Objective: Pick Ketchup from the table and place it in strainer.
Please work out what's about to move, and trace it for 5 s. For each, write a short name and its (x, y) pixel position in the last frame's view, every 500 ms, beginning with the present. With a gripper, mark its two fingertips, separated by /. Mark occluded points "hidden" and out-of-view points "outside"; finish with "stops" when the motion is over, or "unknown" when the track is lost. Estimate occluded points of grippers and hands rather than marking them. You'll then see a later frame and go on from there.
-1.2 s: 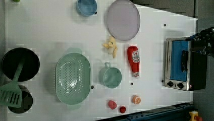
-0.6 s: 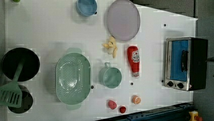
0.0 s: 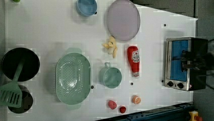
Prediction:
red ketchup bottle: (134, 60) (134, 60) (134, 60) (133, 60) (133, 60) (141, 59) (157, 58) (170, 59) (157, 63) (120, 70) (95, 72)
black robot gripper: (173, 59)/(182, 58) (152, 63)/(162, 63) (146, 60)/(156, 60) (139, 61)/(149, 61) (133, 62)/(142, 62) (138, 62)/(146, 62) (153, 61)/(162, 62) (165, 62)/(173, 62) (152, 66)/(161, 66) (113, 72)/(123, 72) (88, 74)/(98, 74)

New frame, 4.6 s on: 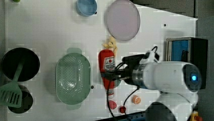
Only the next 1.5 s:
red ketchup bottle: (107, 72) (90, 72) (80, 75) (72, 78)
black robot gripper: (101, 74)/(111, 74) (84, 74)/(94, 74) (76, 74)/(86, 73) (71, 74)/(81, 73)

